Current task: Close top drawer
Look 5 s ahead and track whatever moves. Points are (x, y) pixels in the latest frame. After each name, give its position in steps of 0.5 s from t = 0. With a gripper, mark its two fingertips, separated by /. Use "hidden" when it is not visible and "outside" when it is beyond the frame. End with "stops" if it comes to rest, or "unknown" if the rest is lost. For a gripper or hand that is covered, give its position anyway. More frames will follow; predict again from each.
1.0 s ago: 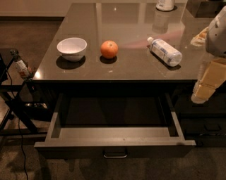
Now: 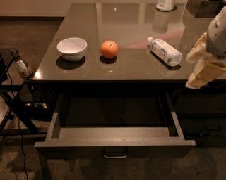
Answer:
robot gripper: (188, 60)/(189, 86) (193, 65)/(194, 84) (198, 70)/(199, 81) (204, 83)/(205, 89) (213, 112)/(215, 117) (213, 122)/(214, 127) (205, 132)/(206, 137) (193, 142)/(194, 147) (181, 148)/(182, 154) (179, 151)/(180, 156) (172, 157)/(173, 162)

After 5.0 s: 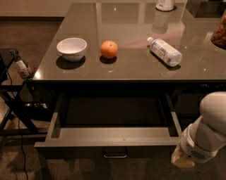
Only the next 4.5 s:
dark drawer with metal handle: (115, 125) (115, 124) (115, 122) (115, 118) (114, 113) (114, 109) (114, 107) (114, 104) (113, 100) (113, 100)
robot gripper: (172, 157)/(173, 162) (166, 152)/(167, 157) (160, 147)/(160, 152) (158, 139)/(158, 144) (156, 132)/(157, 136) (154, 124)/(155, 129) (153, 118)/(154, 122) (151, 112)/(153, 116) (150, 108)/(151, 111) (151, 109)/(152, 112)

